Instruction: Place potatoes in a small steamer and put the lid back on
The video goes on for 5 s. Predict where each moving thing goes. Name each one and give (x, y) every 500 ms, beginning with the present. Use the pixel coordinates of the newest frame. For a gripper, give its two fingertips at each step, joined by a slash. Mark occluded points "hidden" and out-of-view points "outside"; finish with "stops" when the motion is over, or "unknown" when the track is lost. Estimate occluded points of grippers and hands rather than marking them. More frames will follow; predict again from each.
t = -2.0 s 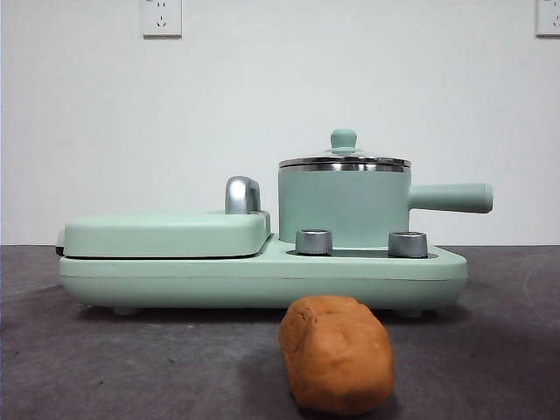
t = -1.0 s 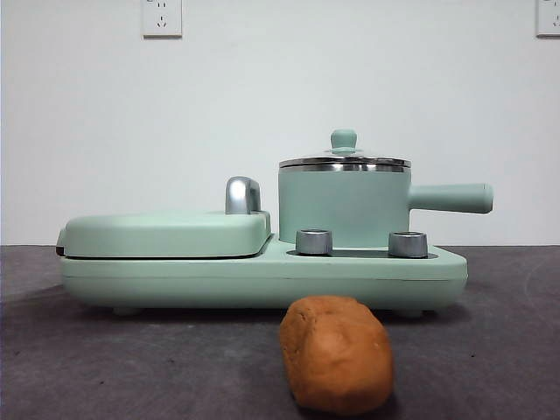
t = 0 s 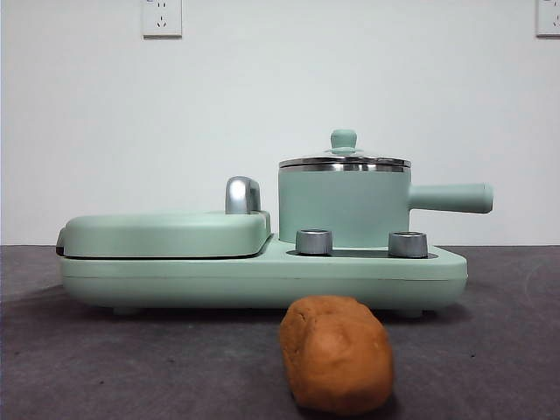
glass lid with green knob: (345, 155) (345, 155) (345, 155) (345, 155) (345, 155) (345, 155) (341, 146) (321, 101) (260, 41) (193, 19) (161, 26)
left gripper: outside (114, 27)/(121, 24) (202, 64)/(250, 6) (279, 94)/(329, 58) (319, 126)/(368, 108) (326, 135)/(365, 124) (328, 138)/(354, 134) (309, 90)/(335, 81) outside outside outside
right gripper: outside outside outside outside outside outside outside outside (499, 0)/(522, 7) (406, 52)/(468, 85) (307, 180)/(407, 215)

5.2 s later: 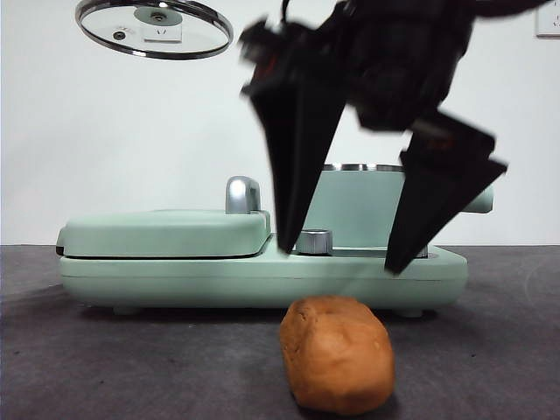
glass lid with green knob: (154, 27) (151, 27) (151, 27) (145, 28) (136, 29) (136, 30) (136, 31) (140, 30) (166, 22) (226, 38) (305, 93)
orange-brown potato: (337, 354) (337, 354) (335, 354) (326, 290) (319, 127) (338, 131) hidden hidden hidden hidden hidden
left gripper: outside outside outside outside outside outside outside outside outside (255, 37)/(283, 30) (292, 78)/(317, 71)
right gripper: (285, 253)/(391, 273) (258, 323)/(368, 326) (271, 357)/(367, 345) (286, 303)/(356, 283) (288, 132)/(348, 124) (316, 134)/(361, 131) (325, 169)/(373, 170) (321, 173)/(381, 182) (352, 64)/(413, 81) (453, 0)/(494, 13) outside

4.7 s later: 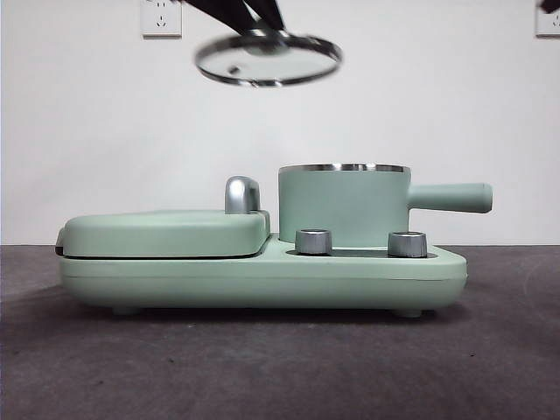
glass lid with green knob: (268, 57) (327, 116) (335, 132) (339, 139) (345, 151) stops
left gripper: (255, 37)/(283, 30) (314, 104)/(338, 97) (323, 121)/(348, 114) (326, 128)/(351, 121) (334, 144)/(358, 138) (333, 149)/(362, 144) (311, 132)/(352, 127) (233, 34)/(241, 36) outside outside outside

